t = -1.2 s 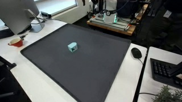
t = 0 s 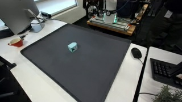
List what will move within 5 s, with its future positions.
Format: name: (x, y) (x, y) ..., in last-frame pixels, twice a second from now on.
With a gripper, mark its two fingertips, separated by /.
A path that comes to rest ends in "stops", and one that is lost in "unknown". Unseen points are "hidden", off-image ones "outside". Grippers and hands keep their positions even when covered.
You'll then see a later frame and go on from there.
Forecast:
gripper: (87, 15)/(97, 16) (84, 26)/(93, 29) (86, 32)/(93, 35) (79, 35)/(85, 38) (76, 40)/(82, 44) (73, 41)/(78, 46) (74, 44)/(79, 47) (75, 46)/(77, 47) (74, 45)/(78, 48) (71, 44)/(77, 48) (72, 47)/(75, 49)

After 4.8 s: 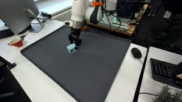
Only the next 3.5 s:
small light blue box: (72, 48) (72, 48) (73, 46) (73, 44) stops
gripper: (71, 46)/(76, 49) (72, 47)/(75, 49) (73, 44)/(77, 47) (73, 42)/(77, 44) stops

